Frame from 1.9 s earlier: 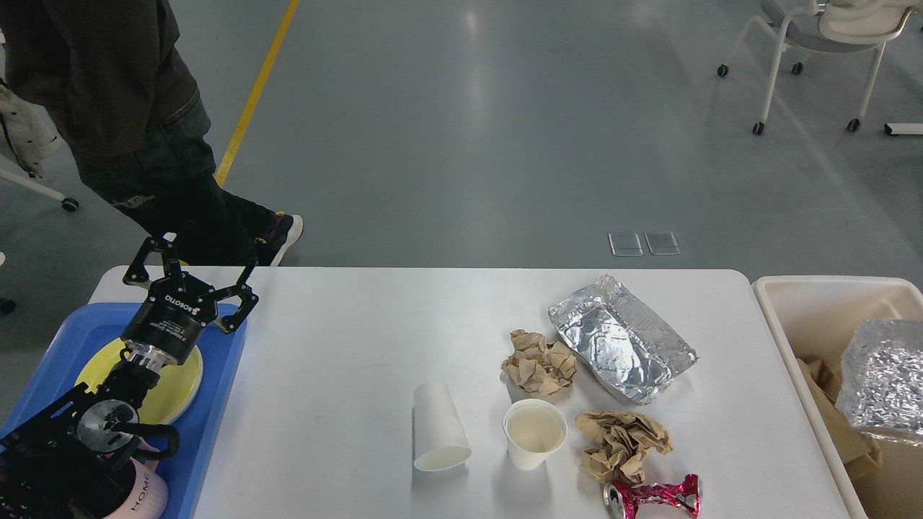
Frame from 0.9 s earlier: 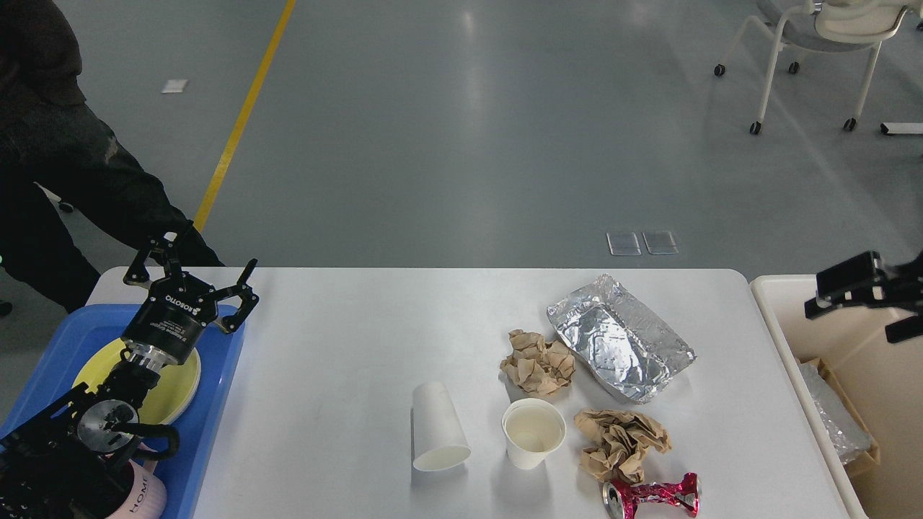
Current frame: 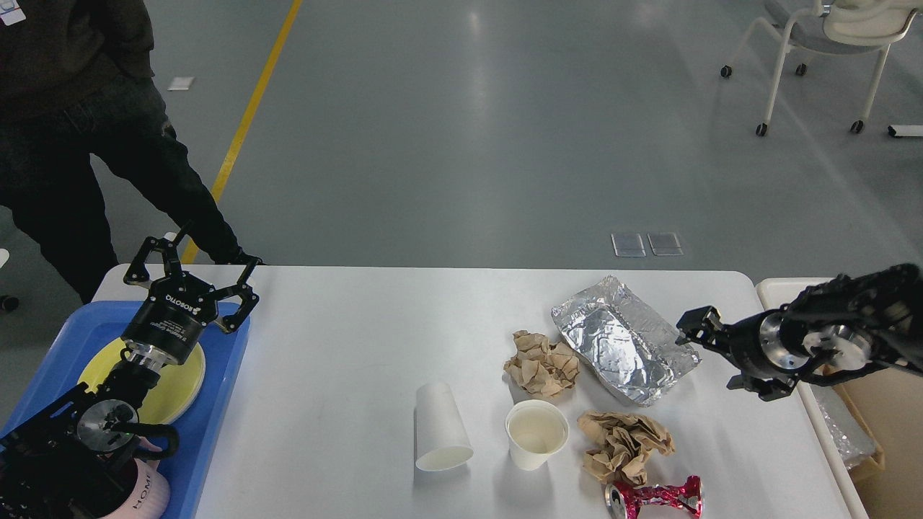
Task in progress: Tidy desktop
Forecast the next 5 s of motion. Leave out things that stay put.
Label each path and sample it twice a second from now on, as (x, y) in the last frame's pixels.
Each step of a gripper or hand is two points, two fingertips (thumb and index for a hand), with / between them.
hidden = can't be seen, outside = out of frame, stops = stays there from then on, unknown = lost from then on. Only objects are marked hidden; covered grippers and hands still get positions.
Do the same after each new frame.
aluminium foil tray: (622, 339) (622, 339) (637, 317) (731, 240) (882, 202) (876, 380) (849, 390) (824, 386) stops
robot's right gripper: (678, 339)/(724, 378) (665, 365)/(690, 392) (663, 366)/(679, 384) (806, 200)/(834, 214) outside outside outside (805, 326)/(866, 363) (775, 164)/(857, 170) (640, 335)/(701, 347) (551, 405)/(606, 416)

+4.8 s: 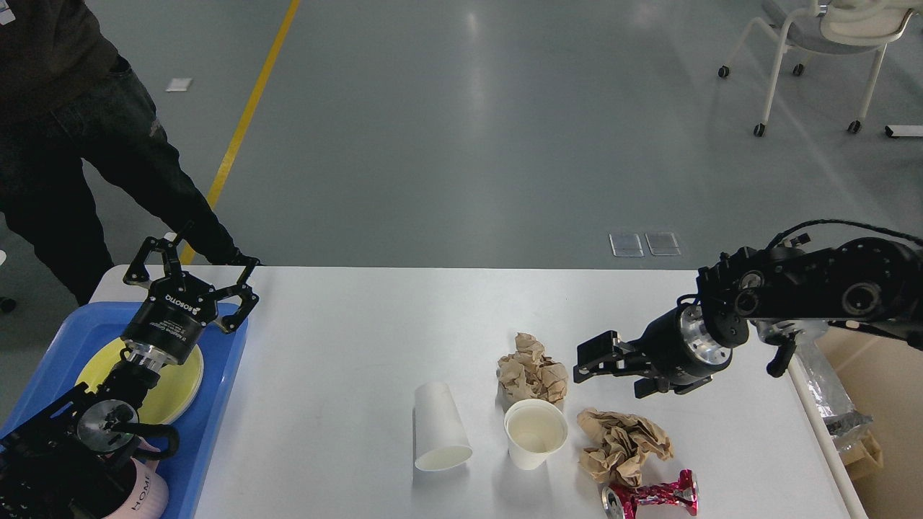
white paper cup: (535, 432) (535, 432) (539, 430) (603, 311) (875, 164) hidden (871, 486) (873, 503) stops
robot's right gripper: (570, 380)/(625, 393) (539, 418)/(594, 429) (557, 428)/(568, 430) (626, 315)/(626, 315) outside outside outside (767, 366)/(834, 385) (678, 305)/(743, 308) (618, 407)/(674, 411) (610, 441)/(665, 448)

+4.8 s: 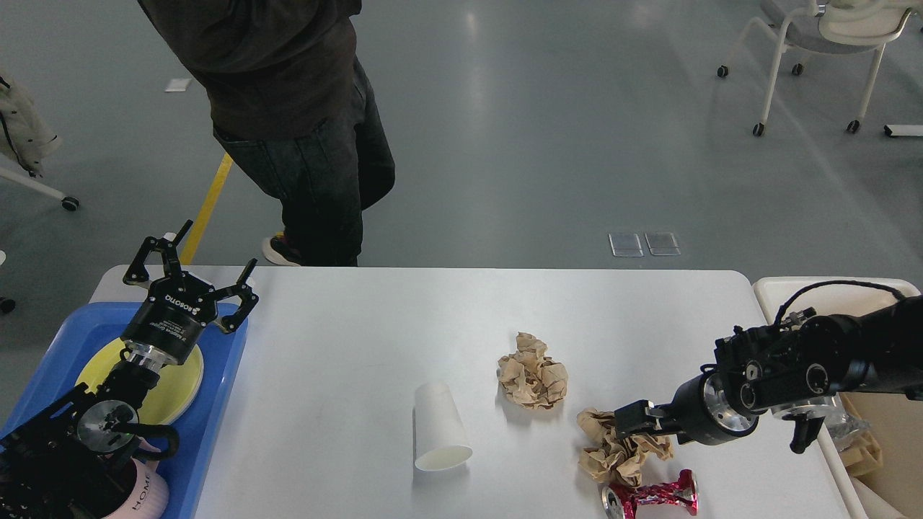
crumpled brown paper: (623, 445) (624, 439) (677, 350) (818, 238) (917, 298) (894, 433) (872, 487) (875, 497) stops
hand on the left: outside outside (599, 24)/(584, 31) (570, 136)/(557, 144) (505, 239)/(490, 244) (530, 184)/(515, 186) (567, 110)/(560, 117) (572, 64)/(567, 72) (550, 44)/(543, 53) (507, 80)/(503, 88) (434, 200)/(415, 215)
hand on the right: outside outside outside outside outside (730, 223)/(737, 230) (707, 225)/(714, 231) (616, 160)/(624, 165) (573, 133)/(581, 139) (562, 174)/(568, 184) (667, 200)/(673, 206)
robot's right gripper: (616, 432)/(671, 437) (614, 443)/(654, 448) (658, 405)/(658, 405) (860, 176)/(860, 176) outside outside (873, 350)/outside (755, 258)/(815, 288) (703, 423)/(760, 475) (635, 473)/outside (635, 449)/(681, 499)

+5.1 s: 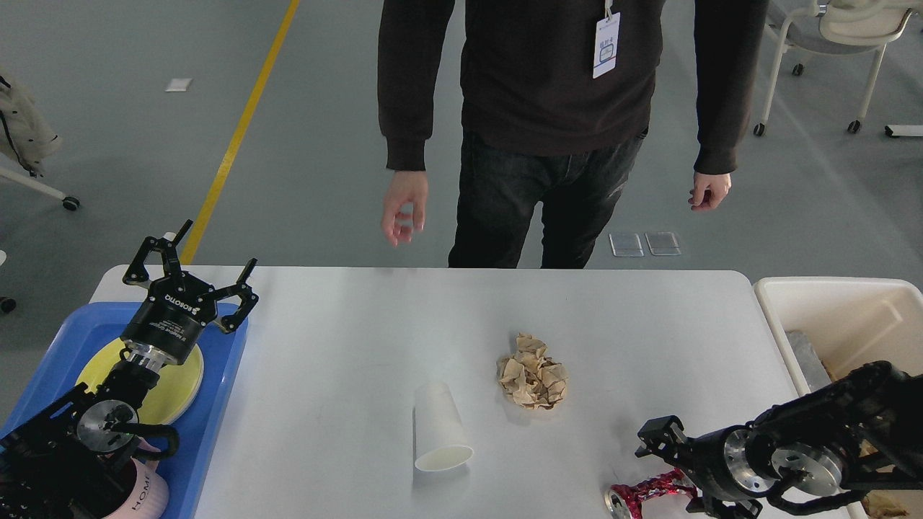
white paper cup: (440, 428) (469, 435) (535, 451) (548, 454) stops
crushed red can: (652, 490) (655, 483) (666, 467) (828, 296) (905, 371) hidden hidden hidden hidden hidden hidden
hand on the left: (418, 228)/(395, 245) (446, 371)/(403, 401) (431, 326)/(405, 355) (475, 181)/(465, 196) outside outside outside outside outside outside outside
hand on the right: (694, 205)/(701, 209) (622, 134)/(629, 146) outside outside (310, 87)/(304, 97) (361, 63)/(357, 72) (414, 23)/(412, 30) outside outside outside outside
robot's right gripper: (636, 450)/(682, 500) (637, 465)/(656, 485) (653, 466)/(653, 466) (834, 250)/(834, 250) outside outside (796, 346)/(860, 378) (634, 265)/(700, 283) (543, 408)/(599, 420) (540, 436)/(594, 444) (530, 449)/(581, 455)

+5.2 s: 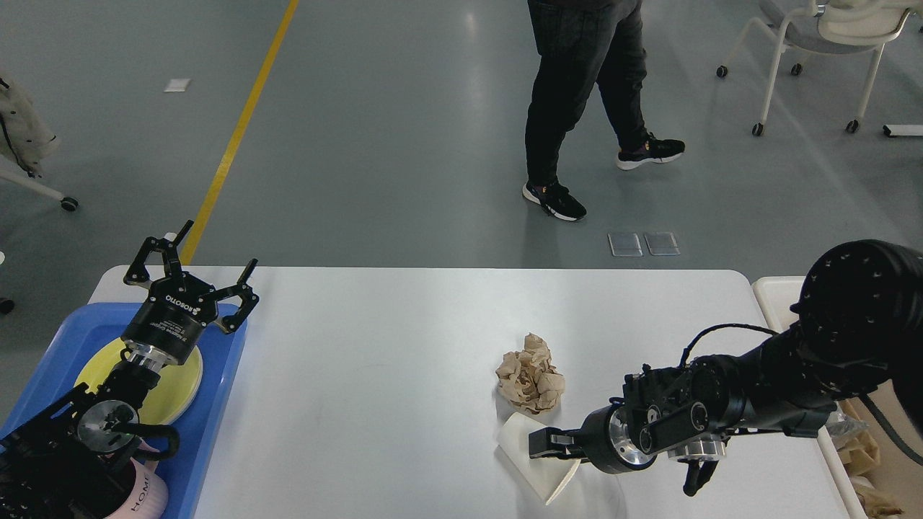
white paper cup: (541, 457) (555, 450) (666, 290) (872, 249) (893, 392) (851, 404) (839, 413) (828, 422) hidden hidden hidden
brown paper ball: (531, 376) (529, 379) (529, 379) (529, 379) (529, 379) (529, 379) (529, 379) (529, 379) (526, 381) (522, 384) (548, 343)
robot's right gripper: (532, 453)/(568, 456) (557, 449)/(557, 449) (660, 289)/(660, 289) outside (909, 398)/(909, 398) (861, 346)/(896, 360) (663, 147)/(732, 151) (485, 322)/(541, 324) (507, 370)/(560, 369) (510, 373)/(549, 375) (527, 382)/(527, 382)

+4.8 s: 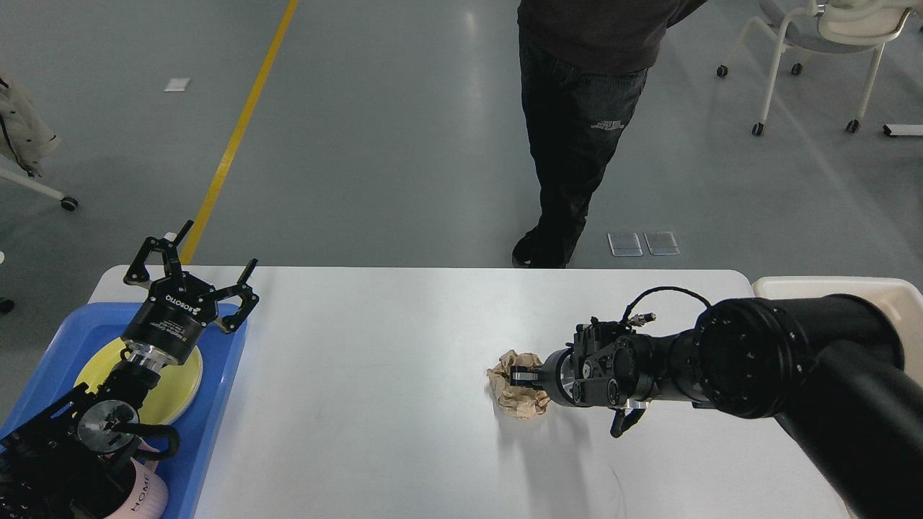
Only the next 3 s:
brown paper ball: (521, 383) (606, 259) (865, 250) (887, 420) (881, 466) (881, 467) hidden
robot's right gripper: (524, 379)/(536, 379) (608, 266)/(608, 266) (859, 232)/(859, 232) (909, 418)/(909, 418) (890, 402)/outside (756, 74)/(712, 129) (718, 193)/(658, 216)

